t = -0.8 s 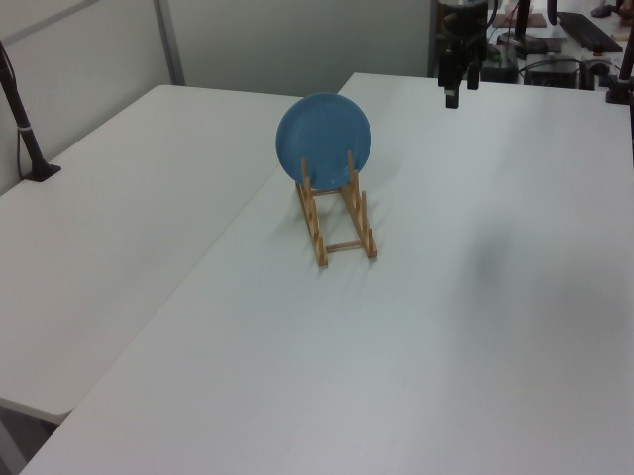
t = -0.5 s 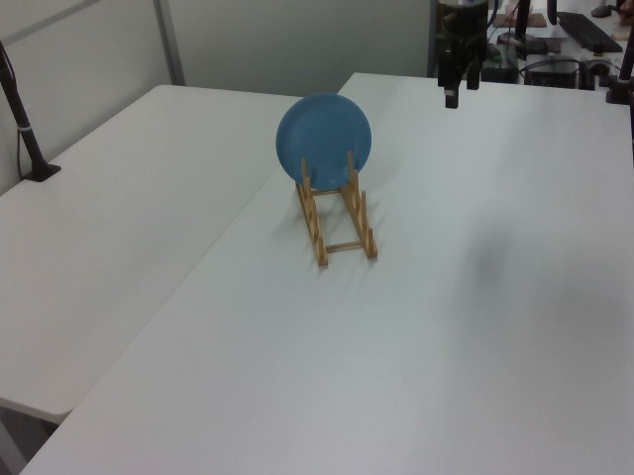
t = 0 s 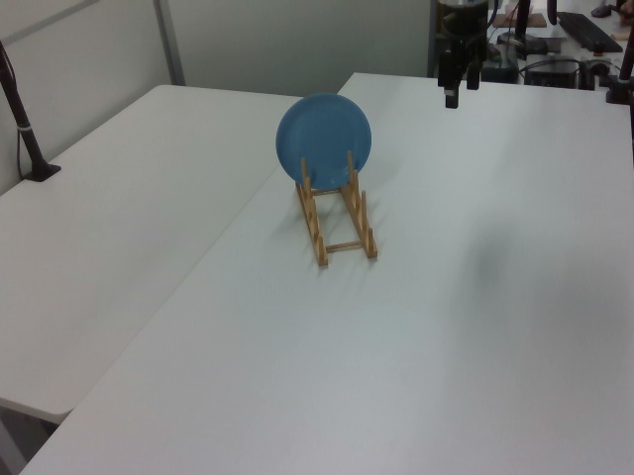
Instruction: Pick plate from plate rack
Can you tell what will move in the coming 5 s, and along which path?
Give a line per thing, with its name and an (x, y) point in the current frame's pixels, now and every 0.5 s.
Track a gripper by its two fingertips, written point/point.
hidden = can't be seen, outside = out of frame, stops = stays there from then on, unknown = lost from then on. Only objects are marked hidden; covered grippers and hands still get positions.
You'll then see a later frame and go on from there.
gripper: (472, 90)/(453, 108) (472, 90)/(453, 108) (472, 92)/(453, 109) (472, 92)/(452, 109) (450, 68)/(431, 87) (401, 58)/(383, 82) (362, 77)/(348, 102) (342, 87)/(332, 109) (339, 85)/(333, 99) (339, 91)/(334, 103) (336, 95)/(336, 98)

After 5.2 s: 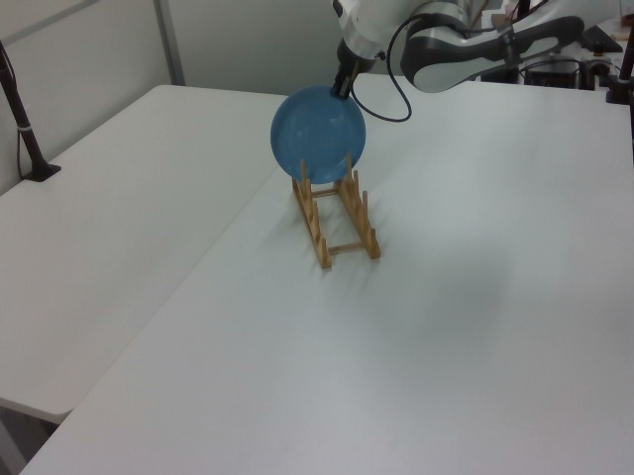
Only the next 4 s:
blue plate: (318, 135) (315, 99) (311, 69) (390, 97) (444, 162) (472, 204) (477, 213) stops
gripper: (336, 92)/(335, 95) (336, 57)/(335, 60) (346, 42)/(344, 43) (416, 73)/(415, 73) (473, 135)/(472, 136) (480, 176)/(480, 177) (483, 180)/(482, 182) (481, 159)/(473, 171) (478, 119)/(468, 140)

